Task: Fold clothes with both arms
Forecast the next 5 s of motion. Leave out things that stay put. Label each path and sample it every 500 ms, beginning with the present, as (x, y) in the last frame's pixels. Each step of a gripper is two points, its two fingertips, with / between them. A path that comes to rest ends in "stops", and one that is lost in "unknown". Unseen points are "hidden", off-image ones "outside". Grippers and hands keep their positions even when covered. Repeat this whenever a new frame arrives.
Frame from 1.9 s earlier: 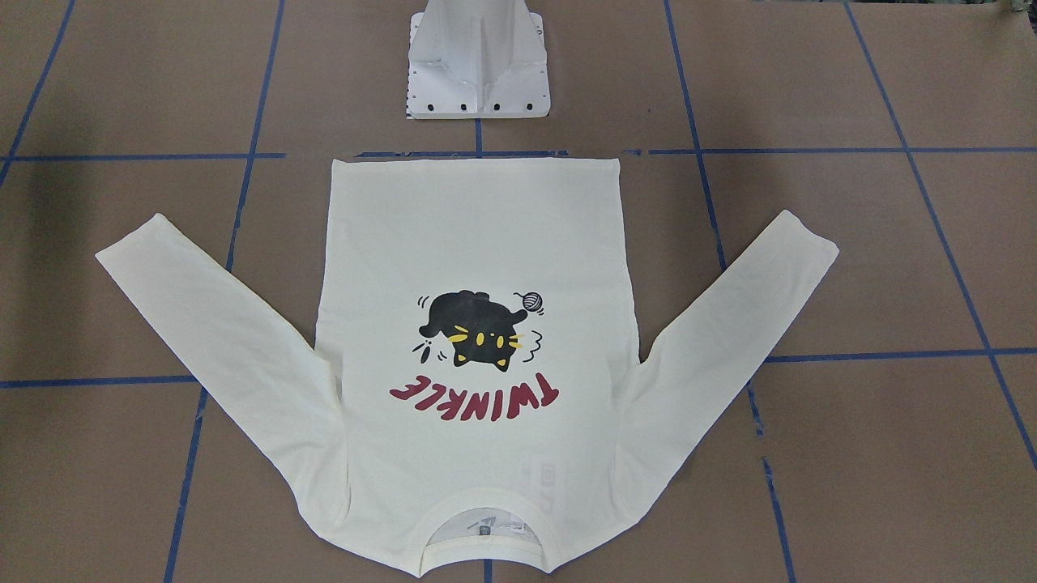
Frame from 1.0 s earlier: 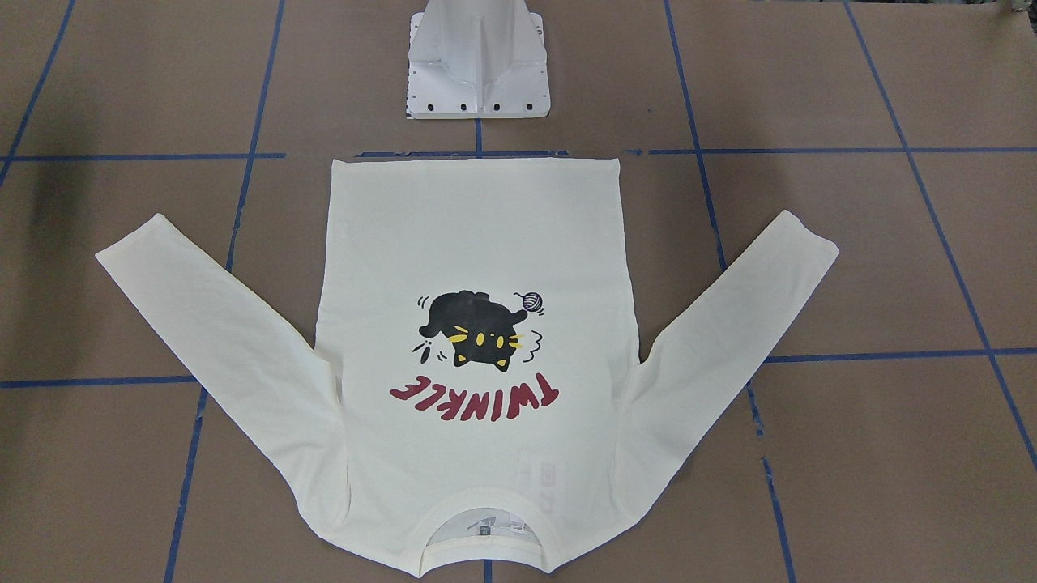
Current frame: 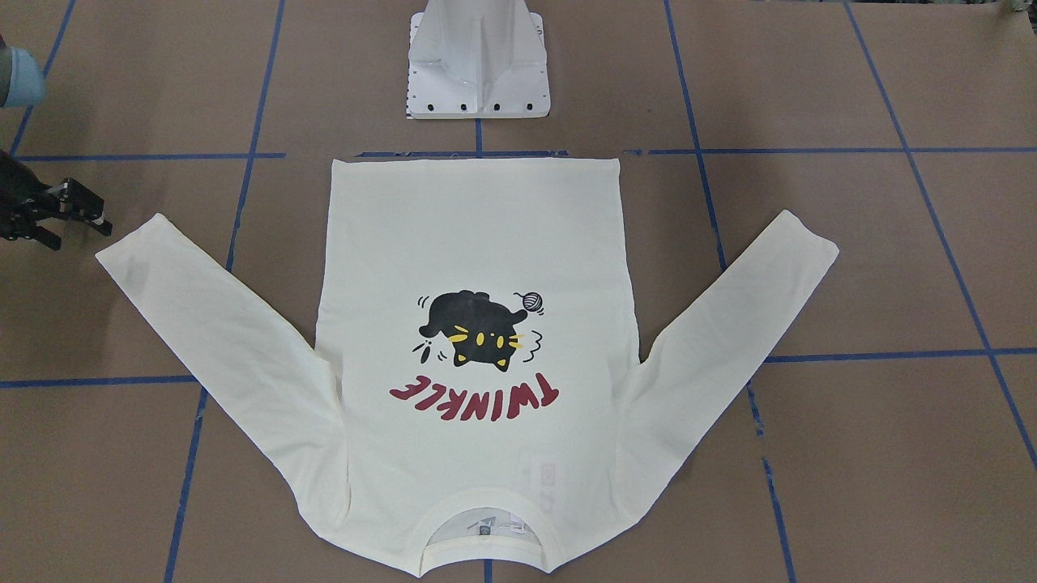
white long-sleeve shirt with cat print: (473, 368) (473, 368) (473, 368) (474, 368) (475, 369) (477, 369) (495, 371) (507, 368) stops
robot's left gripper: outside outside outside outside outside outside outside outside outside outside/(1012, 200) (1024, 244)/(972, 232)
robot's right gripper: (110, 232)/(63, 246) (120, 246)/(76, 256) (128, 245)/(85, 255) (125, 248)/(97, 254) (119, 252)/(118, 252) (176, 248)/(176, 248) (386, 284)/(385, 284) (613, 286)/(611, 286) (665, 299)/(635, 300) (638, 279)/(573, 284) (444, 291)/(384, 299)

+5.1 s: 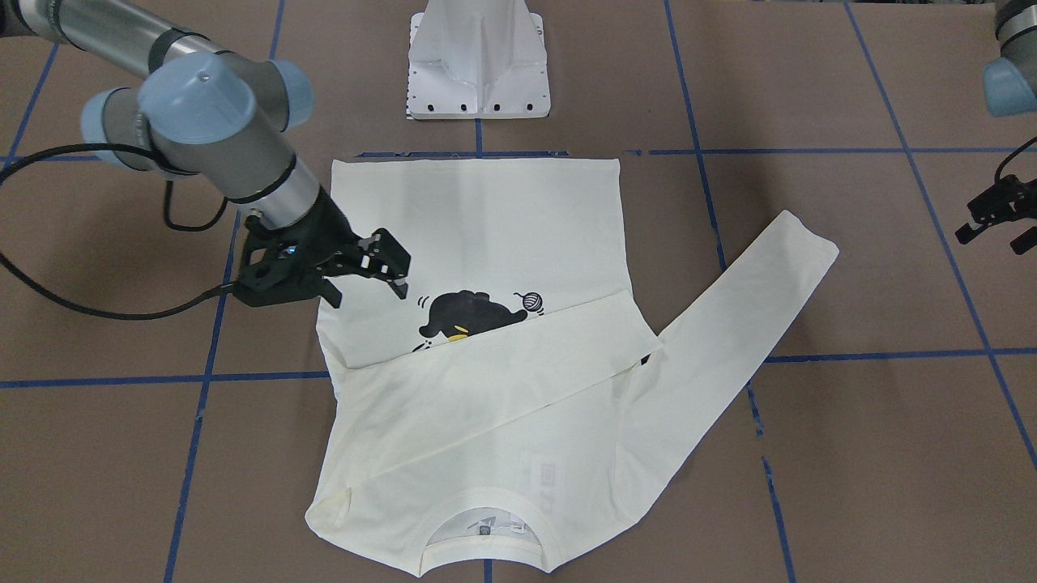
white long-sleeve shirt with cat print: (509, 368) (509, 368) (509, 368) (509, 368) (509, 368) (509, 368) (505, 368) (501, 369) (492, 368) (483, 367) (478, 366)
robot's left gripper: (1014, 251)/(962, 240) (942, 257)/(894, 248) (883, 254)/(842, 248) (851, 253)/(818, 250) (844, 253)/(816, 250) (836, 259)/(813, 256) (814, 259)/(813, 259) (752, 252)/(751, 251) (574, 288)/(573, 288) (397, 298)/(396, 299) (371, 294)/(359, 301)
robot's right gripper: (407, 295)/(347, 303) (254, 306)/(191, 320) (234, 307)/(171, 322) (236, 306)/(173, 322) (237, 306)/(174, 321) (239, 307)/(176, 322) (237, 308)/(174, 323) (221, 307)/(159, 322) (155, 296)/(95, 314) (128, 283)/(69, 302) (121, 278)/(63, 298)

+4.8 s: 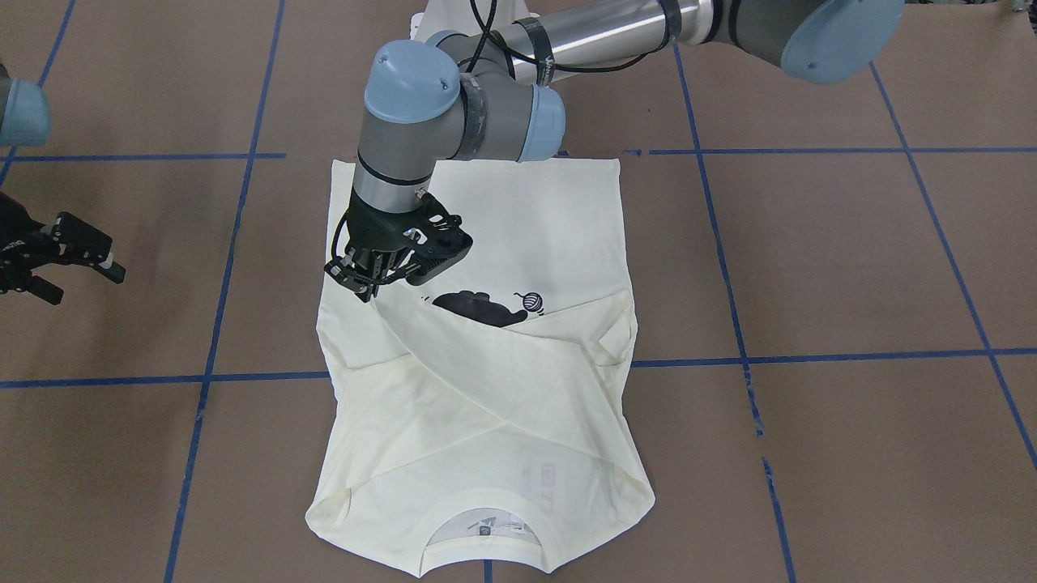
robot's left gripper: (366, 297)/(364, 298) (394, 283)/(355, 307) (515, 229)/(468, 243) (620, 222)/(566, 225) (663, 247)/(605, 249) (664, 248)/(606, 250) (664, 248)/(607, 251) (665, 249)/(608, 252) (665, 249)/(608, 252) (664, 245)/(607, 248) (650, 208)/(604, 219)
robot's right gripper: (122, 279)/(64, 299) (121, 278)/(63, 297) (204, 271)/(148, 286) (369, 195)/(322, 204) (386, 167)/(342, 173) (353, 166)/(312, 167) (352, 163)/(319, 163) (352, 166)/(324, 167) (346, 169)/(332, 169) (340, 166)/(339, 166) (339, 154)/(337, 154)

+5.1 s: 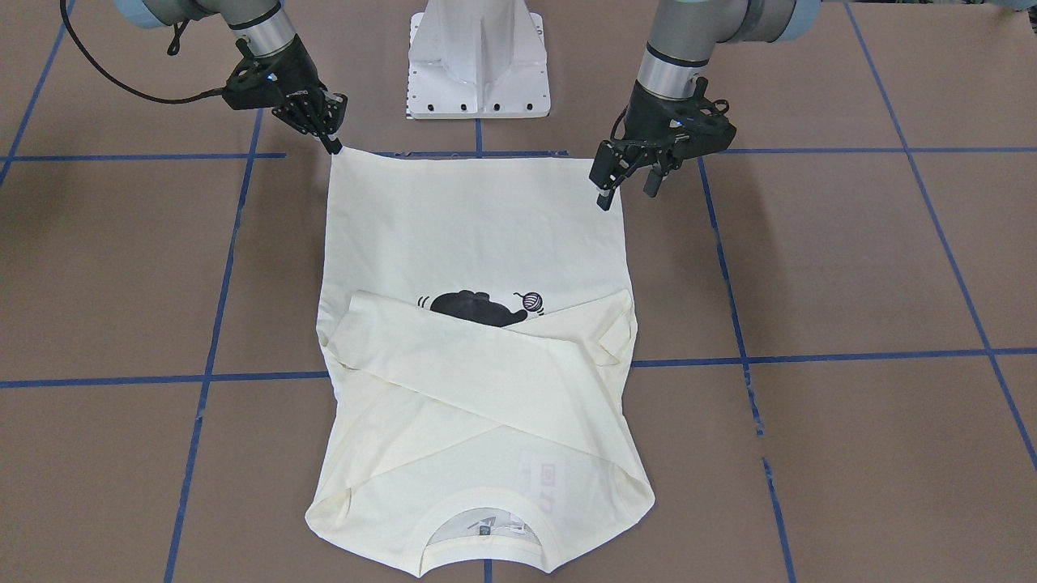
white long-sleeve shirt with cat print: (478, 364) (478, 364) (478, 364) (478, 364) (478, 364) (475, 340) (471, 312) (469, 303) (469, 323) (470, 343) (469, 358)
robot's left gripper: (647, 200)/(603, 211) (639, 166)/(601, 180) (631, 159)/(597, 174) (629, 162)/(598, 175) (617, 169)/(607, 173) (609, 165)/(608, 165) (598, 128)/(597, 128) (590, 80)/(590, 80) (596, 149)/(595, 149) (645, 280)/(645, 280) (654, 348)/(654, 349)
robot's right gripper: (338, 153)/(337, 153) (338, 152)/(337, 152) (339, 152)/(338, 152) (338, 153)/(337, 153) (339, 153)/(338, 153) (340, 152)/(339, 152) (335, 121)/(334, 122) (339, 86)/(338, 86) (336, 141)/(335, 141) (318, 284)/(317, 284) (299, 372)/(297, 372)

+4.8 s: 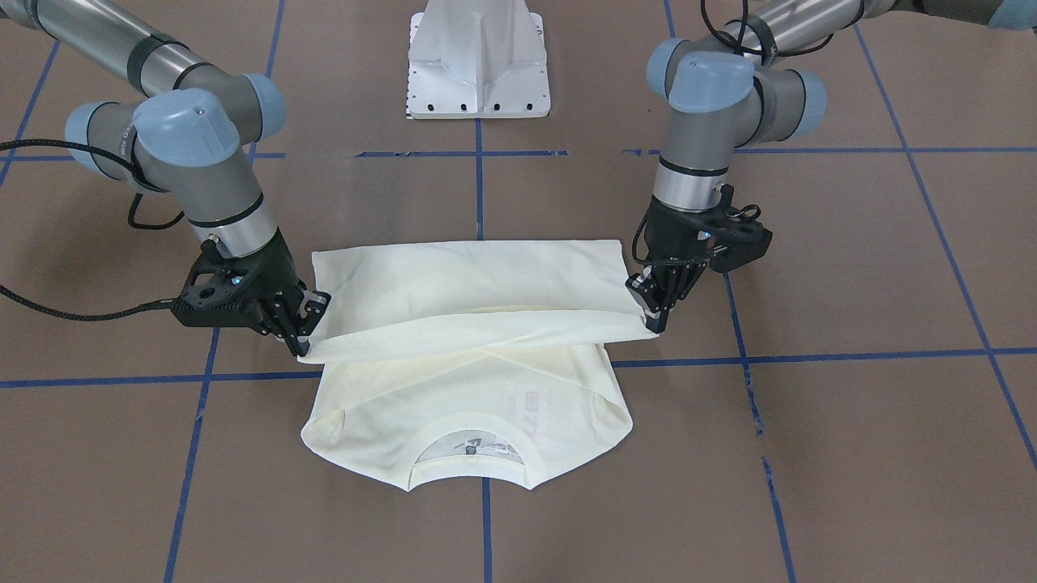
robot's left gripper: (655, 330)/(654, 330) (655, 369)/(655, 369) (653, 383)/(653, 383) (649, 387)/(646, 388) (669, 384)/(649, 393) (671, 377)/(651, 385) (670, 376)/(650, 384) (664, 370)/(644, 377) (659, 368)/(639, 374) stops
robot's right gripper: (304, 349)/(303, 349) (292, 407)/(290, 407) (286, 434)/(284, 434) (282, 438)/(281, 438) (287, 438)/(286, 438) (314, 419)/(276, 418) (335, 313)/(280, 316) (325, 293)/(282, 289) (324, 287)/(288, 282) (338, 279)/(306, 275) (325, 275)/(325, 275)

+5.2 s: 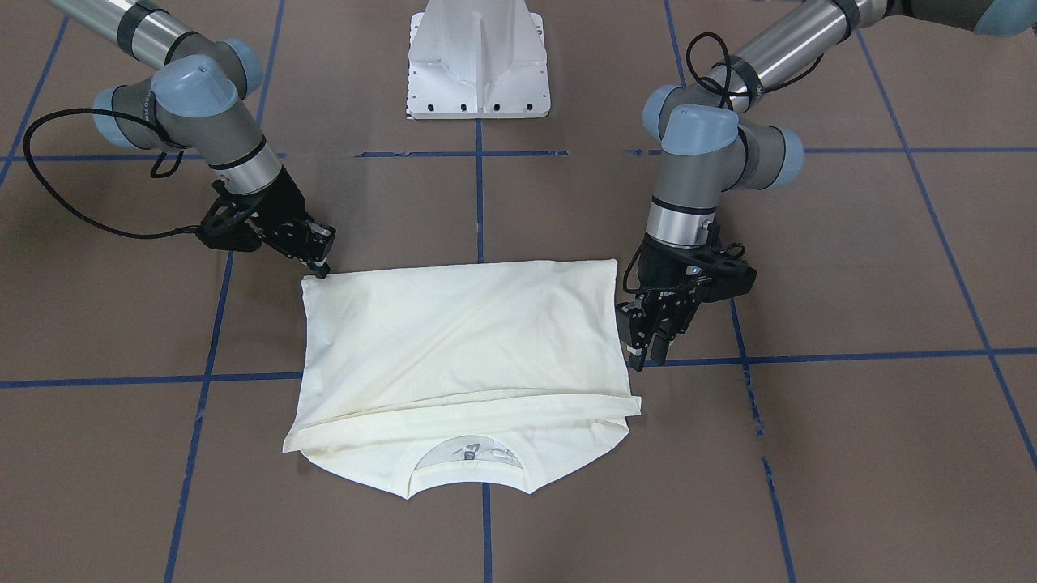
white long-sleeve shirt with cat print: (463, 369) (463, 369) (463, 369) (463, 369) (463, 369) (435, 324) (407, 271) (393, 212) (391, 202) stops
robot's left gripper: (655, 364)/(635, 371) (654, 362)/(633, 369) (651, 361)/(630, 367) (651, 361)/(630, 367) (651, 360)/(630, 367) (646, 357)/(625, 363) (624, 340)/(603, 344) (574, 282)/(553, 284) (531, 212)/(510, 216) (530, 199)/(506, 205) (542, 214)/(519, 221)
robot's right gripper: (325, 275)/(325, 275) (325, 284)/(315, 282) (322, 294)/(299, 289) (320, 294)/(296, 289) (312, 292)/(308, 291) (315, 241)/(315, 241) (344, 113)/(343, 113) (354, 46)/(350, 47) (347, 88)/(314, 95) (339, 125)/(295, 133) (335, 136)/(292, 142)

